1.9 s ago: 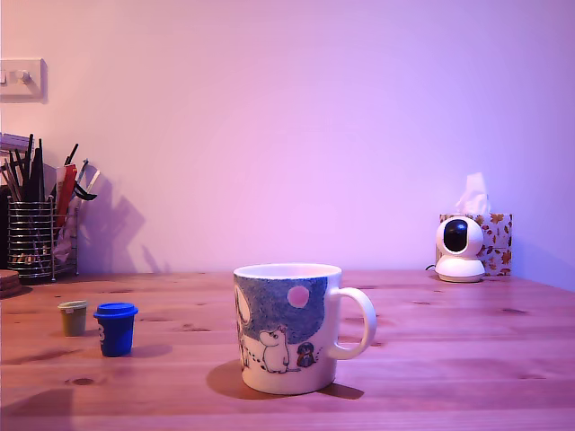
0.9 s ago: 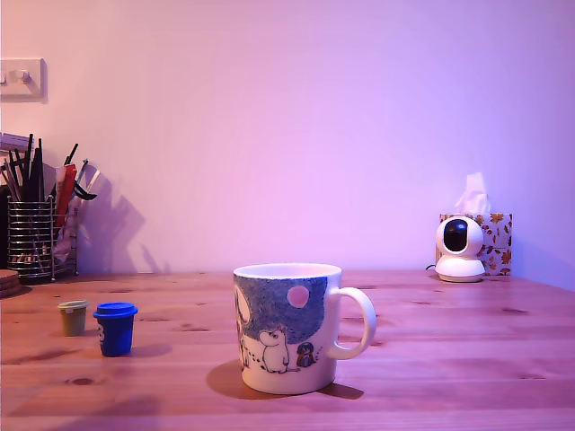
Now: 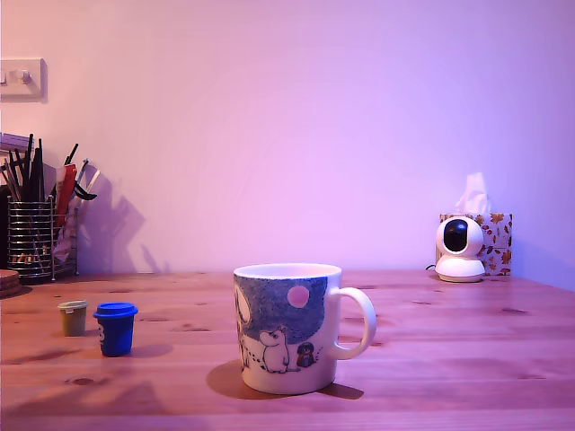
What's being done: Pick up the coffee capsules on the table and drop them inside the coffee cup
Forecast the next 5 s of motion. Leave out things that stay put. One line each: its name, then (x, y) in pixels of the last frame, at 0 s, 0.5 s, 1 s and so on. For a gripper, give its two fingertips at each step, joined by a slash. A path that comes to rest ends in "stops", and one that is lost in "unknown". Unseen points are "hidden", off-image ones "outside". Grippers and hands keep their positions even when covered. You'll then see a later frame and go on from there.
olive green coffee capsule: (74, 319) (74, 319) (74, 319) (74, 319) (74, 319) (74, 319) (74, 319) (74, 319) (87, 264) (113, 238) (147, 230)
olive green capsule lid: (73, 304) (73, 304) (73, 304) (73, 304) (73, 304) hidden (73, 304) (75, 303) (88, 248) (117, 256) (157, 305)
gripper: outside outside/(13, 234) (11, 270)/(36, 269) (10, 313)/(47, 314) (38, 314)/(73, 316) (67, 318)/(99, 318) (74, 322)/(100, 322) (80, 322)/(93, 322) (99, 276)/(110, 273) (109, 229)/(119, 223) (167, 218)/(175, 212)

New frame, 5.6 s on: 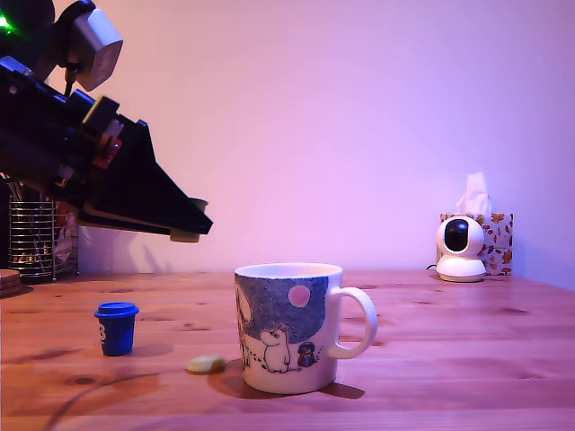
olive green coffee capsule: (189, 220) (205, 193) (221, 166) (242, 196) (266, 208) hidden hidden hidden hidden hidden hidden
gripper: (197, 231)/(206, 227) (202, 237)/(212, 232) (230, 174)/(241, 168) (250, 215)/(262, 211) (274, 223)/(287, 219) (269, 232)/(300, 223) (266, 233)/(302, 223) (264, 226)/(269, 225) (244, 135)/(244, 135) (179, 138)/(180, 138) (104, 148)/(105, 148)

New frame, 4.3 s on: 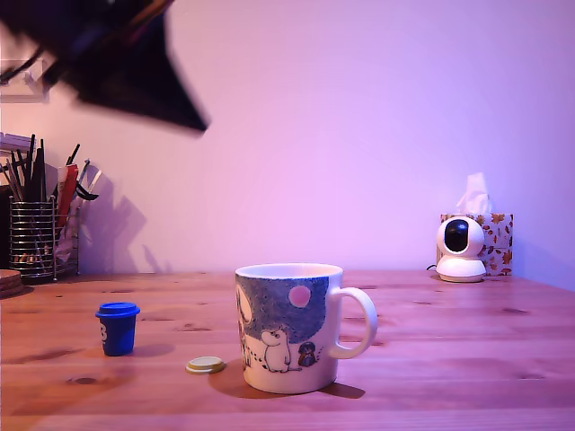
gripper: (201, 127)/(201, 127) (122, 115)/(122, 115) (76, 192)/(77, 192) (55, 232)/(55, 232) (51, 277)/(63, 275) (30, 277)/(85, 269) (63, 260)/(112, 258) (84, 275)/(131, 274) (82, 297)/(126, 295) (89, 334)/(132, 333) (101, 334)/(142, 335)

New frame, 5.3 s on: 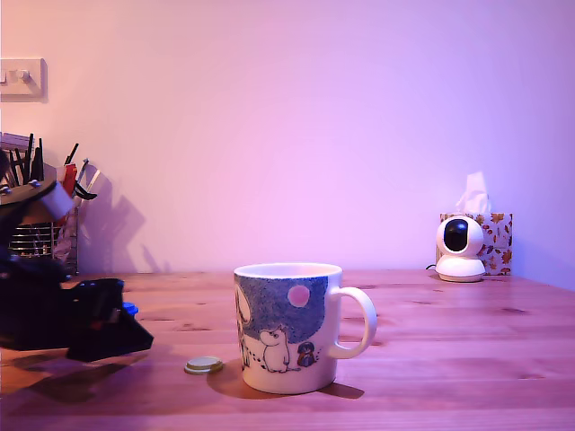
blue coffee capsule: (116, 329) hidden (116, 329) (119, 324) (132, 287) (136, 224) (137, 171) (159, 151) (193, 160) (236, 179) (258, 198)
gripper: (110, 340)/(151, 342) (119, 338)/(159, 340) (124, 338)/(155, 340) (132, 338)/(147, 339) (149, 315)/(164, 314) (158, 251)/(171, 246) (154, 195)/(165, 187) (181, 178)/(191, 174) (202, 187)/(213, 184) (250, 204)/(262, 202) (271, 238)/(285, 238)

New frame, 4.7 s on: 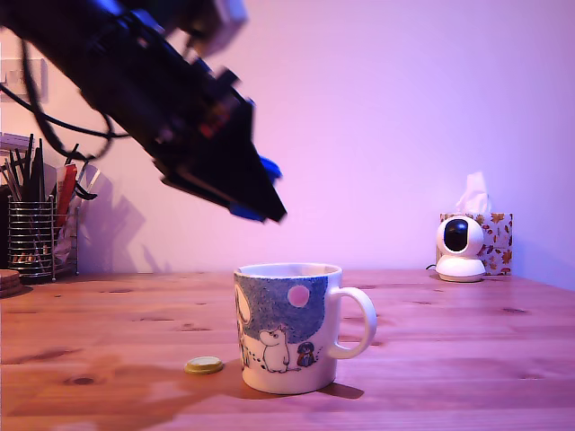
blue coffee capsule: (255, 188) (260, 206) (268, 201) (275, 215) (287, 251) hidden hidden hidden hidden hidden hidden
gripper: (269, 217)/(282, 216) (274, 234)/(287, 234) (281, 228)/(295, 228) (292, 247)/(306, 248) (285, 254)/(302, 255) (272, 252)/(309, 256) (279, 246)/(301, 247) (293, 237)/(293, 237) (273, 142)/(274, 142) (213, 65)/(214, 65) (96, 69)/(96, 69)

